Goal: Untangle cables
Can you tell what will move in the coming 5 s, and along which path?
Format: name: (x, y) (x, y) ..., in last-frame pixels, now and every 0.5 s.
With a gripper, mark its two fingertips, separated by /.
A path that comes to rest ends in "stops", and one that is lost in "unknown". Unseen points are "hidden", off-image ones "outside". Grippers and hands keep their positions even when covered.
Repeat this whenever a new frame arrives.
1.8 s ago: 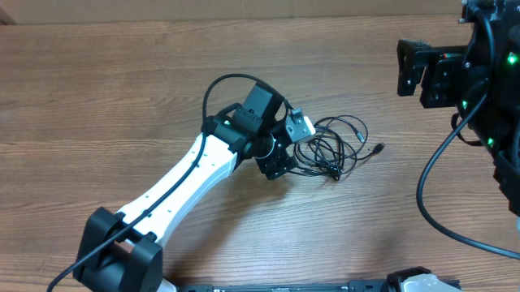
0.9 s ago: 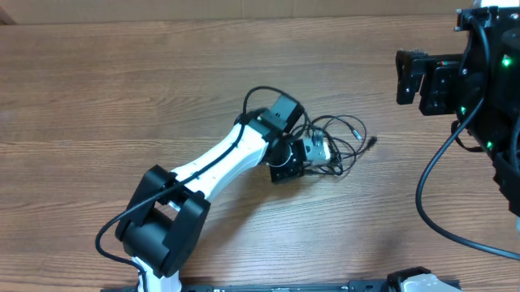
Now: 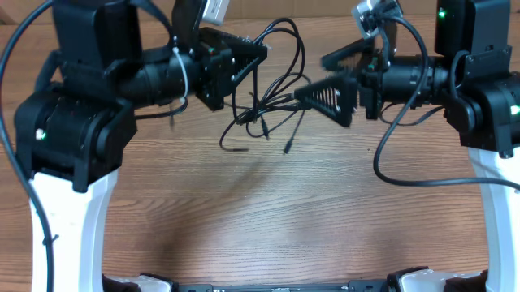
black cable: (271, 89) (262, 69) (202, 92) (215, 72) (215, 60) (214, 53) (231, 38) (235, 31) (240, 24) (199, 114) (226, 105)
black cable with silver plugs: (272, 81) (262, 57) (202, 86) (215, 69) (220, 52) (218, 45) (235, 34) (249, 29) (264, 24) (208, 101) (225, 93)
thin black USB cable: (266, 114) (258, 109) (203, 124) (211, 113) (212, 109) (218, 87) (239, 55) (243, 42) (248, 28) (226, 174) (241, 162)
robot's left gripper: (263, 50)/(263, 51) (239, 2)/(240, 2) (186, 25)/(186, 25) (188, 13)/(188, 13) outside outside outside outside outside (210, 42)/(210, 42) (209, 42)/(209, 42)
robot's right gripper: (299, 95)/(320, 64) (287, 147)/(293, 97) (280, 147)/(287, 98) (281, 143)/(289, 94) (285, 135)/(299, 88) (285, 123)/(304, 84) (285, 122)/(304, 83) (287, 125)/(305, 87) (287, 122)/(306, 83) (275, 74)/(299, 46) (242, 60)/(268, 48)

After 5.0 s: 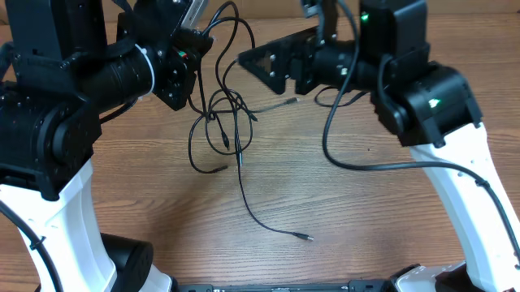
black cable: (226, 105) (223, 110) (219, 114) (358, 67) (409, 63) (415, 53) (479, 64) (514, 86) (514, 109) (506, 55) (499, 42)
black cable with silver plugs: (225, 93) (220, 96) (217, 97) (269, 123) (293, 135) stops
thin black USB cable: (241, 162) (236, 163) (233, 164) (260, 165) (272, 166) stops
robot's left gripper: (209, 42)/(209, 42) (209, 46)/(209, 46) (209, 52)/(209, 52) (136, 29)/(199, 45) (130, 33)/(194, 44) (136, 47)/(198, 58) (136, 47)/(198, 58) (130, 44)/(193, 59) (127, 30)/(191, 46) (124, 28)/(189, 44) (117, 10)/(185, 25)
robot's right gripper: (242, 60)/(268, 48) (235, 64)/(256, 51) (238, 53)/(238, 53) outside outside outside outside outside outside outside outside

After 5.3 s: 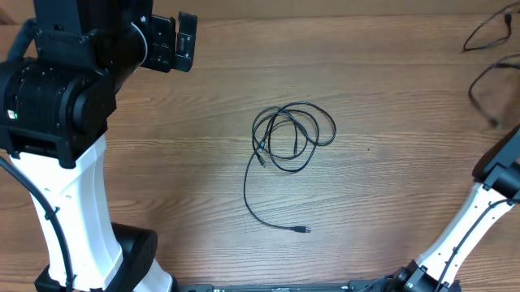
black cable with silver plugs: (293, 135) (293, 135) (293, 135) (293, 135) (293, 135) (293, 135) (292, 136) (277, 117) (277, 71) (299, 70) (262, 75)
thin black USB cable: (272, 166) (272, 166) (272, 166) (272, 166) (272, 166) (272, 166) (272, 167) (262, 161) (264, 140) (279, 133) (242, 140)
robot's left gripper: (125, 8)/(190, 23) (125, 9)/(190, 23) (124, 8)/(189, 22) (123, 2)/(189, 16) (124, 4)/(189, 18) (137, 8)/(197, 22) (139, 14)/(198, 27) (139, 14)/(198, 27) (138, 12)/(197, 26) (138, 12)/(197, 25) (126, 19)/(186, 34)
robot's right gripper: outside outside outside (318, 72)/(352, 67) (277, 140)/(293, 118) (273, 167)/(286, 154) (271, 172)/(277, 165) (255, 107)/(255, 107) outside (289, 4)/(290, 4) outside

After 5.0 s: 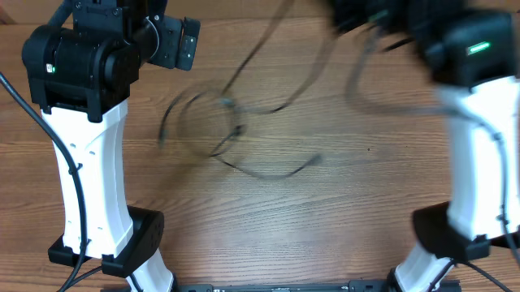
black cable with silver plugs: (252, 77) (372, 50) (281, 86) (293, 88) (331, 83) (350, 90) (344, 64) (316, 32) (253, 74) (206, 123) (207, 122)
thin black USB cable: (232, 144) (351, 92) (258, 133) (277, 123) (312, 104) (324, 113) (296, 91) (233, 53) (195, 80) (196, 120) (196, 120)
robot's left gripper: (126, 19)/(186, 34) (138, 12)/(197, 29) (144, 12)/(201, 30) (216, 45)/(244, 70) (249, 58)/(262, 86) (288, 49)/(297, 76) (291, 58)/(291, 58) (66, 23)/(66, 23) (73, 25)/(73, 25) (143, 16)/(143, 16) (134, 15)/(134, 15)
robot's right gripper: outside (258, 28)/(258, 28) (290, 19)/(290, 19) (317, 7)/(317, 7) outside outside outside outside outside (406, 18)/(455, 8) (258, 135)/(274, 115)

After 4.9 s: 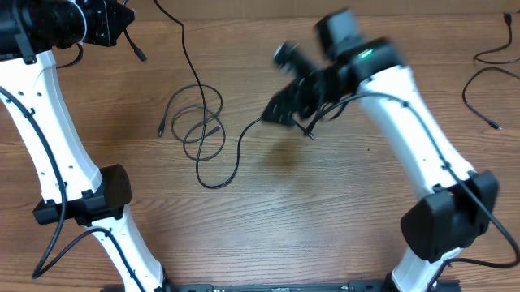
black cable with silver plugs: (207, 122) (207, 122) (207, 122) (207, 122) (221, 142) (204, 146) (212, 158) (211, 158) (218, 137) (267, 55) (375, 67)
thin black USB cable: (196, 120) (196, 120) (196, 120) (196, 120) (196, 120) (197, 123) (197, 123) (197, 123) (201, 116) (216, 91) (232, 100)
robot's left gripper: (134, 15)/(134, 15) (140, 15)/(140, 15) (152, 19)/(153, 19) (153, 20)/(155, 20) (142, 20)/(168, 24) (143, 19)/(182, 26) (153, 20)/(195, 32) (116, 19)/(162, 18) (114, 15)/(115, 15) (50, 25)/(102, 14) (51, 28)/(103, 17)
robot's right gripper: (263, 121)/(282, 103) (236, 196)/(239, 165) (214, 183)/(216, 146) (217, 201)/(217, 180) (225, 200)/(225, 200) (260, 12)/(260, 12) (276, 51)/(300, 19) (234, 167)/(241, 151) (244, 159)/(244, 159) outside outside

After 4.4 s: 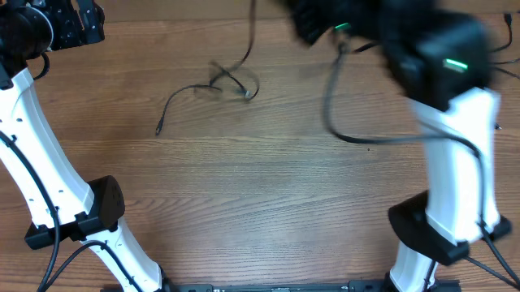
black cable with silver plugs: (245, 53) (354, 65) (462, 76) (504, 102) (502, 138) (497, 153) (487, 130) (492, 140) (497, 144) stops
thin black USB cable: (213, 89) (229, 98) (245, 107) (252, 110) stops
robot's left gripper: (49, 25)/(102, 14) (50, 27)/(103, 16) (51, 29)/(103, 17) (42, 30)/(97, 21) (42, 34)/(97, 25) (44, 36)/(99, 26) (49, 35)/(102, 26) (54, 34)/(107, 25) (60, 32)/(113, 25) stops
robot's right gripper: outside outside outside outside outside outside outside outside outside (354, 26)/(382, 14) (256, 153)/(266, 128)

